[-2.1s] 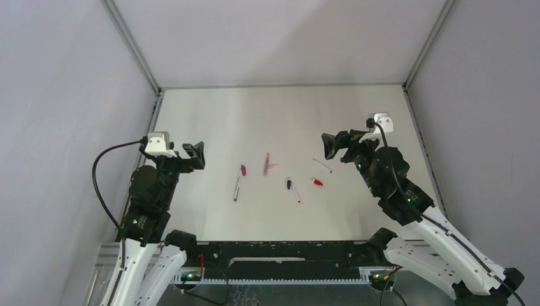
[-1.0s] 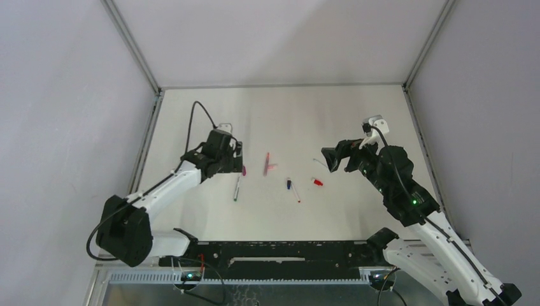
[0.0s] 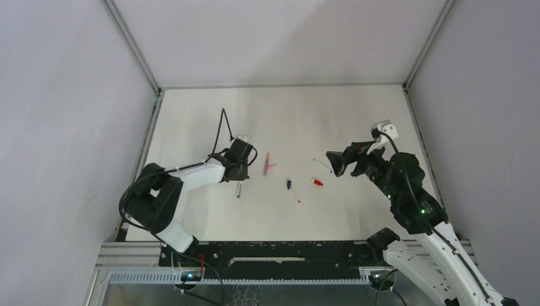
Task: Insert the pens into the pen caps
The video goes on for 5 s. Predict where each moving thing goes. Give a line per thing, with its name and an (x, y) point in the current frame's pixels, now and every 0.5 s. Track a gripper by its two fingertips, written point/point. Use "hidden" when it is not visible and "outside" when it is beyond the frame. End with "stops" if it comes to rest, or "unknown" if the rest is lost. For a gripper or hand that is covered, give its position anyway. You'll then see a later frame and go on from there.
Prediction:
white marker pen: (240, 183) (238, 183) (254, 169) (267, 171) (270, 170) (271, 170) (272, 169) (261, 168) (242, 165) (215, 178) (216, 184)
robot's left gripper: (242, 177)/(242, 177) (237, 180)/(237, 180) (260, 164)/(260, 164) (271, 164)/(271, 164) (273, 164)/(273, 164) (274, 164)/(274, 164) (269, 161)/(278, 170) (272, 174)/(274, 175) (255, 173)/(255, 173) (222, 186)/(222, 186) (223, 191)/(223, 191)
robot's right gripper: (328, 151)/(351, 143) (322, 154)/(343, 146) (287, 159)/(300, 150) (273, 160)/(282, 151) (271, 159)/(277, 153) (273, 154)/(273, 154) (274, 152)/(274, 152) (274, 150)/(274, 150) (271, 146)/(289, 139) (236, 137)/(255, 133) (239, 159)/(252, 156)

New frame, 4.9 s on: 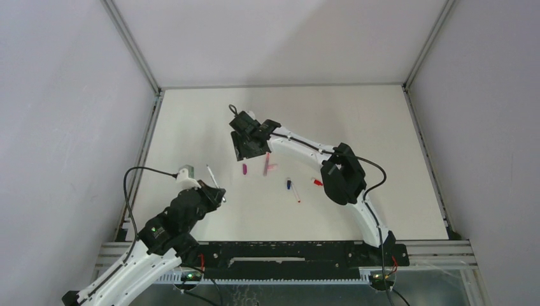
white marker pen: (216, 183) (217, 185) (219, 185) (243, 181) (273, 186) (278, 176) (281, 171) stops
purple pen cap: (245, 169) (245, 169) (246, 169) (259, 167) (296, 126) (291, 131) (287, 135) stops
robot's left gripper: (223, 190)/(223, 190) (224, 192)/(224, 192) (223, 193)/(223, 193) (252, 190)/(252, 190) (276, 194)/(276, 194) (283, 183)/(283, 183) stops
robot's right gripper: (240, 158)/(253, 155) (239, 168)/(250, 166) (245, 168)/(246, 168) (262, 167)/(262, 167) (298, 128)/(298, 128) (294, 131)/(294, 131) (283, 138)/(283, 138) stops

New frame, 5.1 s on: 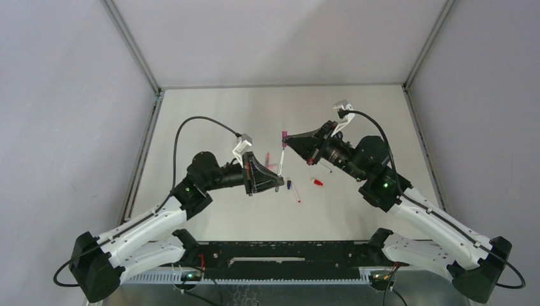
white marker pen: (280, 169) (281, 170) (280, 170) (279, 167) (279, 166) (281, 167) (282, 169) (281, 170) (273, 168) (258, 164) (240, 162)
purple pen cap: (284, 139) (284, 140) (283, 146) (283, 150) (284, 149) (286, 149) (286, 152) (285, 152) (278, 151) (261, 147) (239, 140)
robot's left gripper: (284, 181)/(284, 181) (284, 182)/(284, 182) (282, 180)/(282, 180) (283, 176)/(283, 176) (281, 176)/(281, 176) (283, 177)/(283, 177) (284, 177)/(284, 177) (284, 177)/(284, 177) (277, 173)/(277, 173) (267, 160)/(267, 160) (240, 170)/(240, 170)
robot's right gripper: (285, 138)/(285, 138) (285, 140)/(285, 140) (284, 145)/(284, 145) (283, 150)/(283, 150) (284, 149)/(284, 149) (283, 138)/(298, 129) (276, 146)/(283, 140) (279, 144)/(279, 144) (275, 145)/(275, 145) (260, 147)/(269, 141) (294, 109)/(310, 105)

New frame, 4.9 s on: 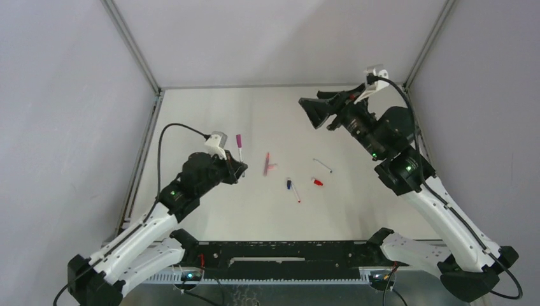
white marker pen: (241, 158) (234, 180) (239, 181) stops
purple pen cap: (239, 140) hidden hidden (244, 166) (244, 166) (244, 166) (244, 166) (244, 166) hidden hidden (244, 166)
orange-pink highlighter pen: (267, 164) (267, 164) (267, 164) (267, 164) (266, 164) (266, 164) (260, 159) (254, 153) (256, 159) (255, 160) (249, 164)
robot's left gripper: (245, 165)/(245, 165) (234, 185)/(235, 185) (234, 184)/(245, 183) (232, 182)/(243, 181) (235, 182)/(245, 181) (235, 182)/(245, 181) (234, 171)/(248, 170) (250, 171)/(263, 173) (252, 169)/(259, 170) (257, 168)/(257, 168) (253, 171)/(253, 171)
robot's right gripper: (299, 99)/(315, 93) (274, 148)/(291, 145) (259, 156)/(272, 153) (261, 156)/(270, 154) (264, 157)/(271, 156) (266, 158)/(266, 158) (264, 163)/(264, 163) (253, 146)/(253, 146) (256, 153)/(256, 153) (254, 155)/(254, 155) (258, 146)/(269, 144)

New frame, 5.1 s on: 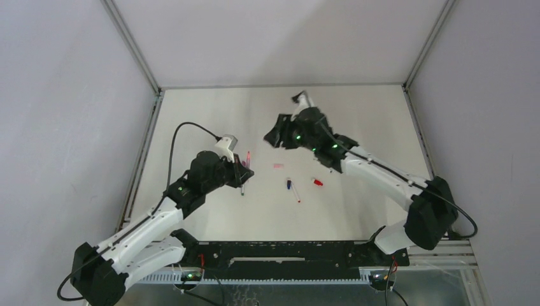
orange-pink highlighter pen: (248, 165) (246, 177) (242, 176) (237, 176) (226, 177) (227, 180) (229, 180) (231, 180) (234, 180) (237, 179) (241, 178)
translucent pink pen cap: (278, 166) (278, 166) (278, 166) (278, 166) (278, 166) (278, 166) (278, 164) (279, 155) (282, 144) (285, 135) (293, 129)
robot's left gripper: (252, 172)/(252, 172) (249, 185)/(249, 185) (246, 184)/(246, 184) (241, 182)/(241, 182) (231, 186)/(231, 186) (232, 188)/(232, 188) (234, 188)/(234, 188) (235, 188)/(235, 188) (237, 190)/(237, 190) (241, 188)/(241, 188) (244, 188)/(244, 188)
robot's right gripper: (266, 137)/(278, 136) (277, 160)/(289, 155) (277, 152)/(289, 147) (265, 128)/(275, 140) (274, 148)/(279, 160) (278, 166)/(281, 175) (276, 160)/(278, 167) (276, 150)/(280, 163) (284, 133)/(287, 148) (284, 130)/(286, 143) (292, 125)/(292, 136)

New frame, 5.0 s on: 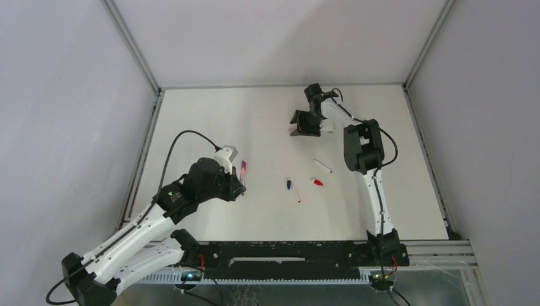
orange-pink highlighter pen: (241, 178) (242, 178) (241, 176) (240, 176) (238, 177) (244, 173) (253, 170) (255, 171) (256, 172) stops
translucent pink pen cap: (293, 129) (294, 136) (295, 140) (295, 143) (294, 144) (273, 141) (266, 146) (262, 150) (257, 150) (257, 158) (257, 164)
robot's left gripper: (244, 188)/(244, 188) (244, 187)/(244, 187) (244, 186)/(244, 186) (244, 186)/(244, 186) (242, 185)/(242, 185) (248, 180)/(248, 180) (260, 176)/(260, 176) (261, 176)/(261, 176) (262, 179)/(262, 179) (261, 179)/(261, 179) (263, 183)/(263, 183)
robot's right gripper: (292, 125)/(292, 136) (294, 135)/(294, 138) (299, 139)/(299, 144) (300, 143)/(300, 144) (298, 145)/(298, 145) (276, 136)/(276, 136) (268, 139)/(268, 139) (263, 145)/(263, 145) (260, 142)/(260, 142) (259, 151)/(259, 151) (258, 161)/(258, 161)

